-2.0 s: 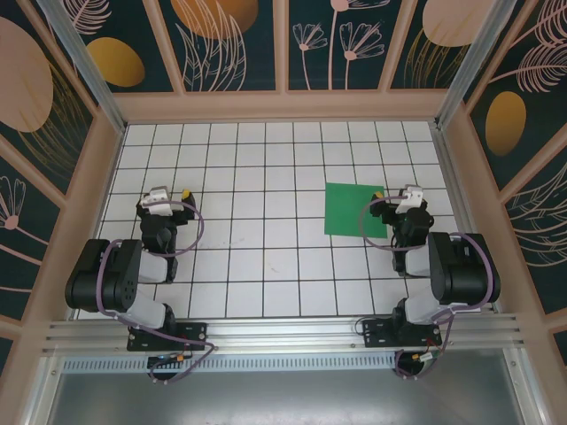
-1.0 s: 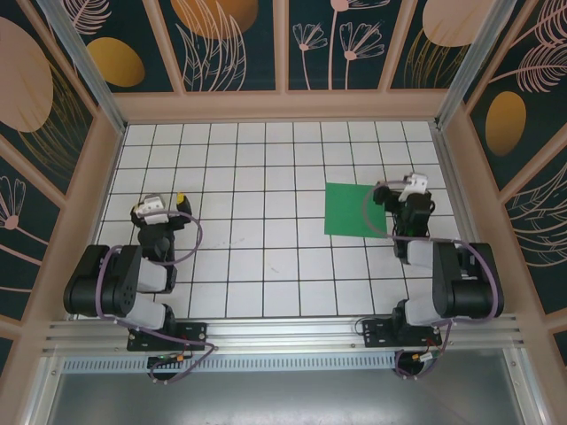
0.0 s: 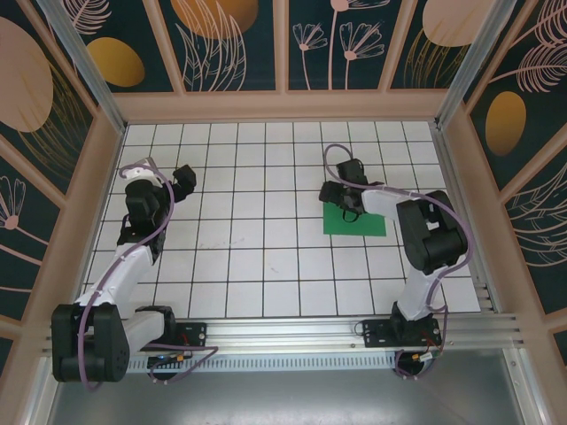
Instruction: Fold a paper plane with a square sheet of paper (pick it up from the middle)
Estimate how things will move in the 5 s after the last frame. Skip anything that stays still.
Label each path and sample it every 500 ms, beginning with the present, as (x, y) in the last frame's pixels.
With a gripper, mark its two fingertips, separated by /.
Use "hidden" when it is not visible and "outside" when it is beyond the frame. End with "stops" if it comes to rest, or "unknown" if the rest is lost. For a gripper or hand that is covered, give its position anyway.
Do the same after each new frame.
green paper sheet: (353, 209) (310, 221) (310, 222) (310, 222) (309, 221) (299, 217) (287, 212) (285, 213) (290, 218) (292, 219) (296, 220)
robot's left gripper: (159, 179)/(185, 168) (161, 181)/(187, 170) (163, 183)/(189, 171) (165, 183)/(191, 173) (167, 184)/(192, 173) (173, 186)/(197, 175) (199, 192)/(212, 182) (237, 206)/(245, 200) (269, 204)/(272, 202) (280, 206)/(281, 206) (281, 209)/(282, 209)
robot's right gripper: (326, 195)/(349, 203) (279, 217)/(303, 218) (293, 223)/(321, 216) (294, 224)/(321, 215) (297, 224)/(321, 216) (299, 219)/(309, 217) (277, 198)/(282, 199) (284, 210)/(288, 211) (291, 213)/(295, 214) (291, 213)/(297, 216) (295, 212)/(307, 217)

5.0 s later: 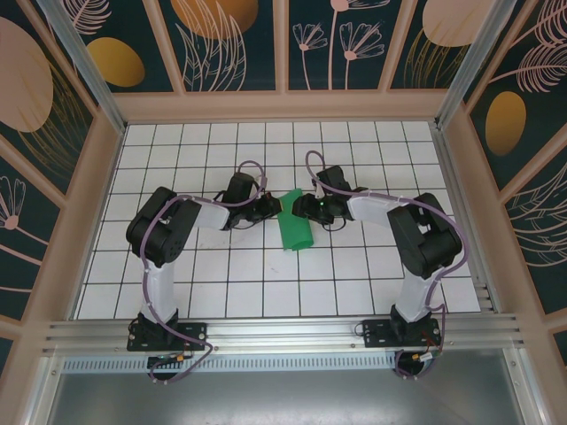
robot's left gripper: (281, 209)/(282, 209) (284, 208)/(285, 207) (286, 206)/(289, 205) (283, 195)/(287, 193) (283, 197)/(287, 195) (282, 198)/(286, 196) (283, 203)/(287, 201) (285, 203)/(288, 201) (290, 203)/(292, 203) stops

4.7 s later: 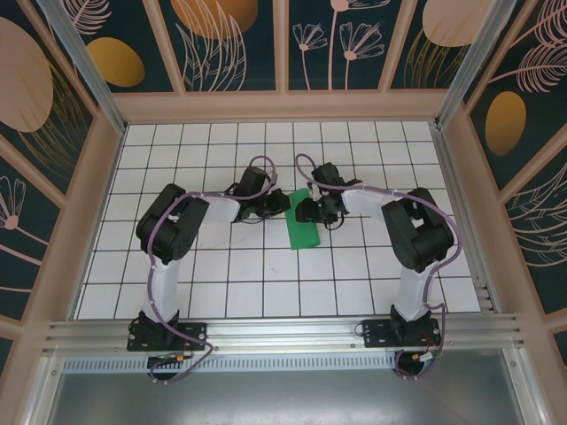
robot's right gripper: (300, 220)/(313, 221) (298, 218)/(313, 219) (299, 210)/(309, 212) (301, 218)/(308, 221) (300, 219)/(308, 221) (301, 222)/(308, 224) (305, 232)/(310, 234) (305, 240)/(308, 241) (302, 223)/(305, 225) (300, 203)/(302, 204) (305, 201)/(307, 202)

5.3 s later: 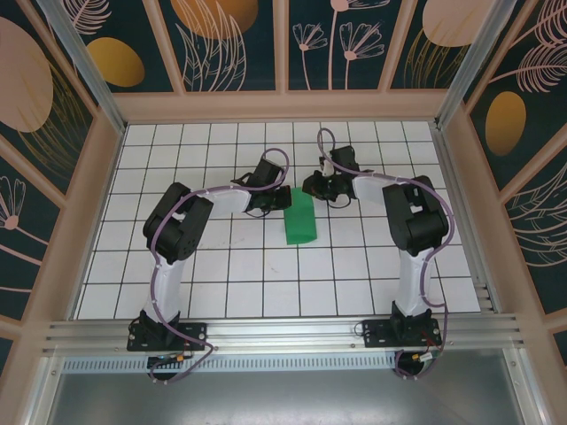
green paper sheet: (300, 216) (300, 216) (299, 216) (299, 216) (298, 215) (298, 215) (297, 215) (291, 216) (288, 213) (289, 214) (292, 216)
robot's left gripper: (287, 202)/(287, 202) (286, 202)/(286, 202) (286, 202)/(286, 202) (286, 201)/(286, 201) (286, 201)/(286, 201) (286, 201)/(286, 201) (285, 201)/(285, 201) (283, 200)/(285, 200) (267, 194)/(274, 192) (268, 205)/(274, 202) (275, 208)/(280, 205)
robot's right gripper: (303, 190)/(305, 191) (303, 191)/(306, 192) (304, 186)/(306, 187) (306, 195)/(308, 196) (307, 214)/(309, 215) (308, 225)/(310, 226) (304, 230)/(306, 231) (299, 239)/(301, 240) (287, 225)/(290, 226) (288, 194)/(291, 196) (298, 199)/(301, 200)

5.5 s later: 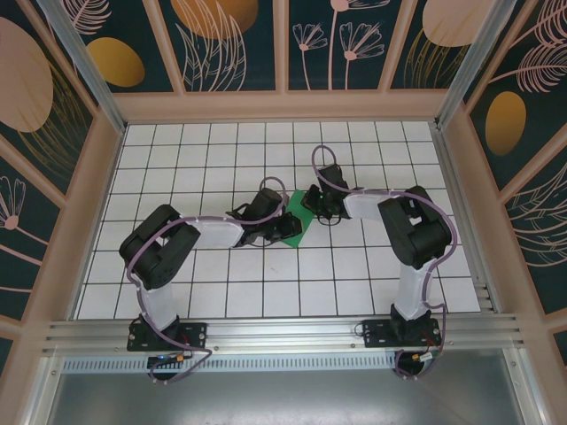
robot's left gripper: (298, 230)/(301, 229) (296, 237)/(297, 236) (297, 236)/(297, 236) (297, 237)/(299, 236) (299, 240)/(300, 240) (298, 241)/(299, 241) (298, 239)/(298, 239) (298, 239)/(298, 239) (293, 239)/(298, 238) (272, 209)/(290, 205) (238, 221)/(264, 211)
robot's right gripper: (305, 203)/(308, 204) (301, 196)/(304, 197) (305, 222)/(306, 222) (305, 226)/(306, 226) (305, 225)/(306, 226) (305, 224)/(306, 224) (309, 211)/(310, 212) (312, 203)/(313, 203) (324, 190)/(327, 191) (315, 197)/(324, 200) (299, 200)/(308, 201)

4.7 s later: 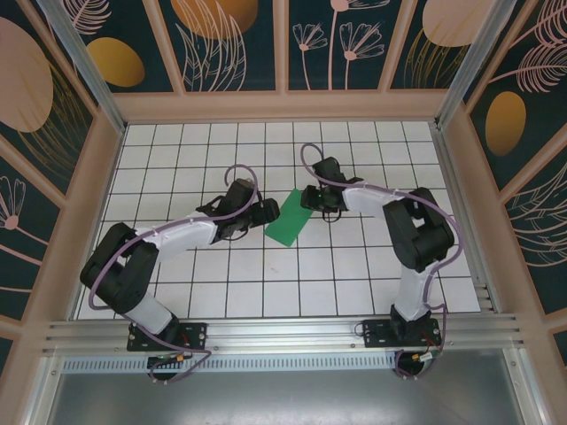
robot's left gripper: (253, 217)/(274, 210) (235, 223)/(260, 212) (246, 227)/(268, 217) (260, 232)/(275, 223) (267, 240)/(281, 232) (270, 241)/(284, 233) (275, 242)/(289, 234) (280, 237)/(290, 231) (280, 238)/(289, 233) (284, 231)/(292, 226) (290, 223)/(299, 218)
robot's right gripper: (306, 202)/(315, 204) (291, 202)/(301, 199) (288, 196)/(298, 196) (290, 201)/(299, 201) (295, 198)/(303, 198) (296, 197)/(303, 197) (296, 197)/(303, 197) (295, 196)/(302, 197) (301, 213)/(304, 214) (301, 218)/(303, 219) (300, 218)/(303, 219)

